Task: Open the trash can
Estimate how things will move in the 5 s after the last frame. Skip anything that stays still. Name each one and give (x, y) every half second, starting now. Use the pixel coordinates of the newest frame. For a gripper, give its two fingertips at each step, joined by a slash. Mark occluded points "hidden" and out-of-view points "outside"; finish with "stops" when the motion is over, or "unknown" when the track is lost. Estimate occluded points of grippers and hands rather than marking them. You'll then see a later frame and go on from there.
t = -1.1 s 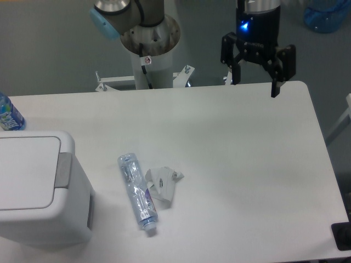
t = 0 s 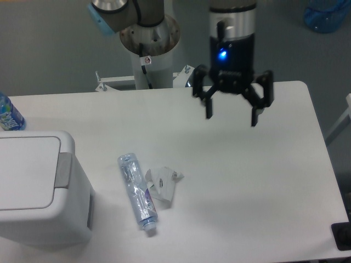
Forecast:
gripper: (253, 125)/(210, 119) (194, 151)/(149, 146) (145, 164)/(100, 157) (118, 175)/(73, 167) (109, 179)/(65, 170) (108, 180)/(65, 171) (105, 181)/(62, 172) (105, 182)/(62, 173) (105, 183)/(62, 173) (104, 181)/(60, 171) (137, 175)/(90, 169)

